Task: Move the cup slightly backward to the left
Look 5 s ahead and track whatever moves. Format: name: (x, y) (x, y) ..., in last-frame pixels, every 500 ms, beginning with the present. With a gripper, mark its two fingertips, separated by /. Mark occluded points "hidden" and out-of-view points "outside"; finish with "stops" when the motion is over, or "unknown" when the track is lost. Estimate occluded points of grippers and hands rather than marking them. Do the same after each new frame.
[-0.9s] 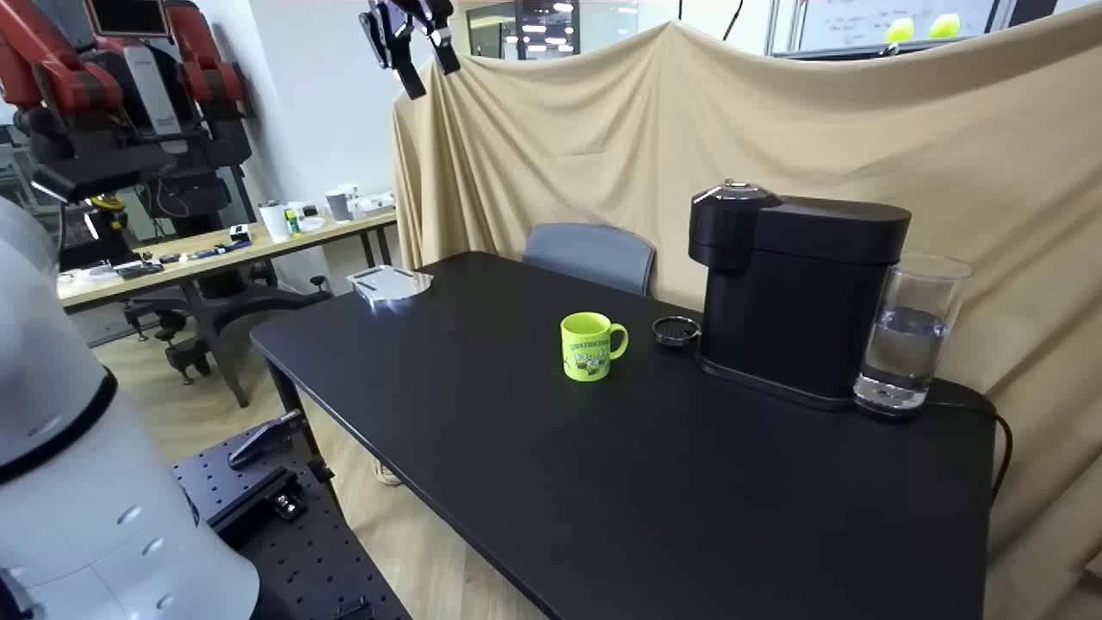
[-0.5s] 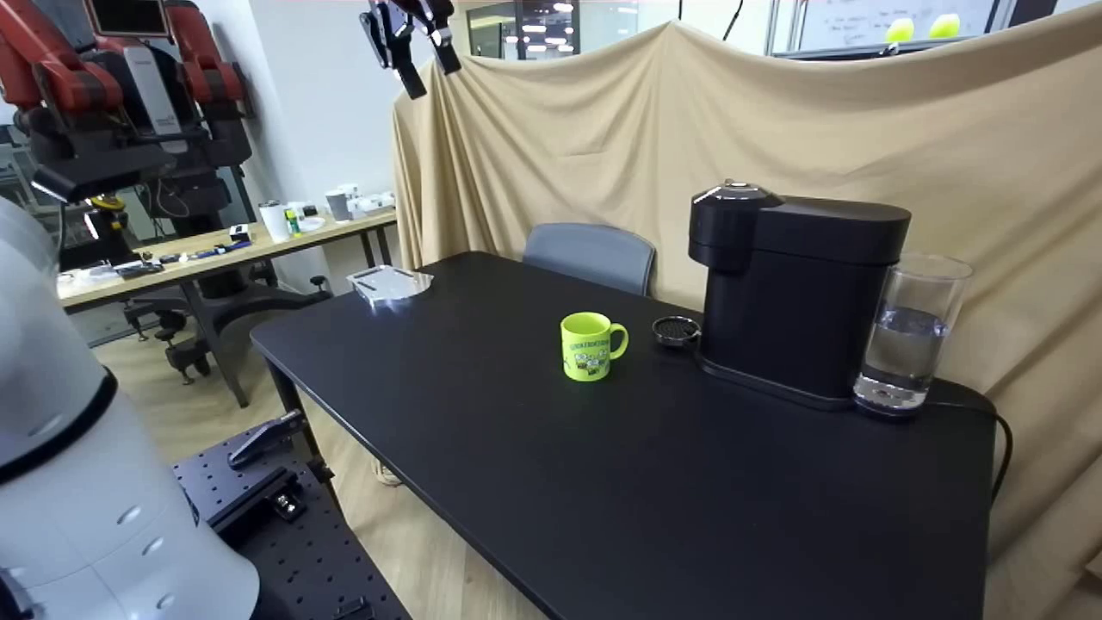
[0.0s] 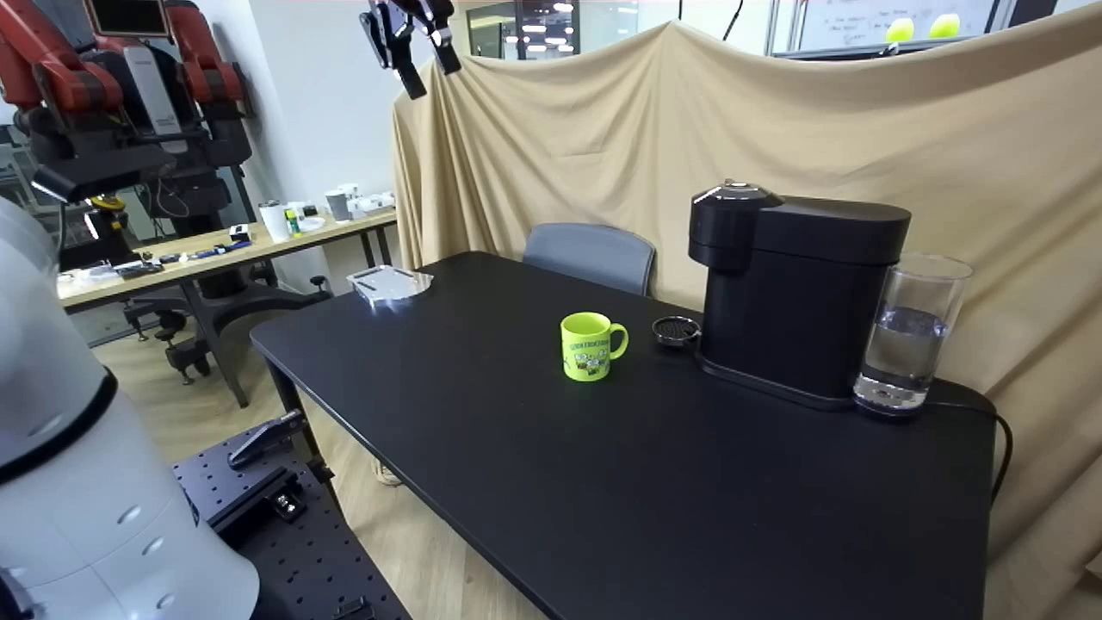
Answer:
lime green mug: (589, 346) (589, 346) (589, 346) (589, 346) (589, 346) (589, 346) (589, 346) (590, 345) (592, 342) (568, 336) (535, 330)
gripper: (453, 72)/(422, 95) (512, 126)/(471, 135) (562, 209)/(518, 207) (568, 227)/(527, 223) (574, 256)/(533, 250) (590, 309)/(551, 300) (596, 321)/(559, 310) (588, 325)/(567, 319) (579, 324)/(575, 323) (573, 320)/(569, 319) (543, 300)/(539, 300)

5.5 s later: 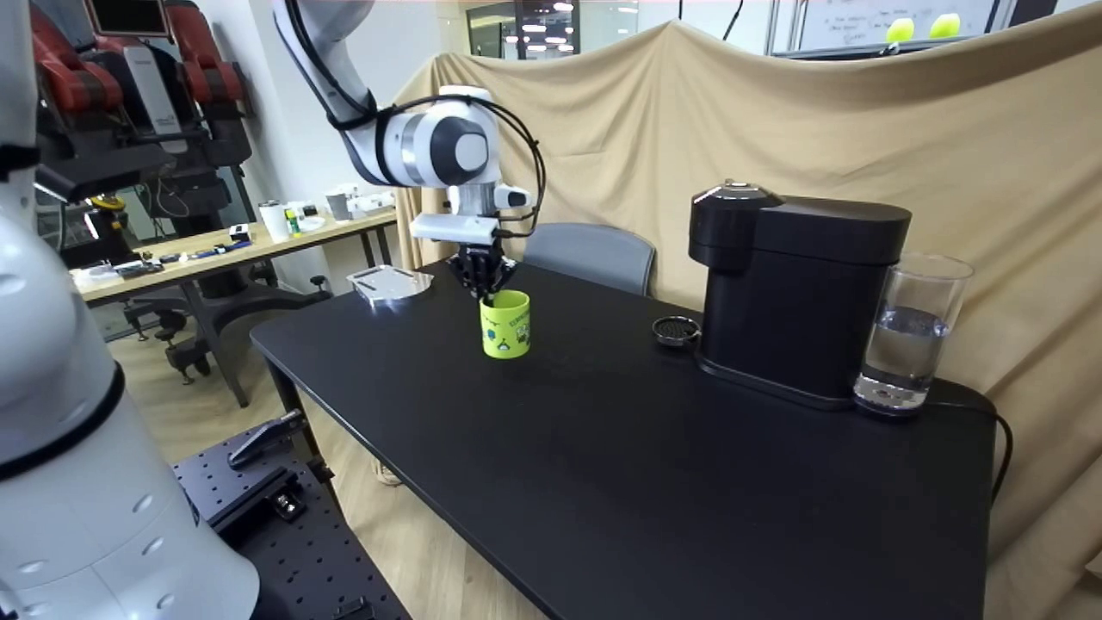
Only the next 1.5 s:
lime green mug: (504, 324) (479, 347) (470, 357) (470, 358)
gripper: (489, 309)/(485, 308) (461, 333)/(457, 333) (459, 342)/(448, 340) (471, 331)/(440, 325)

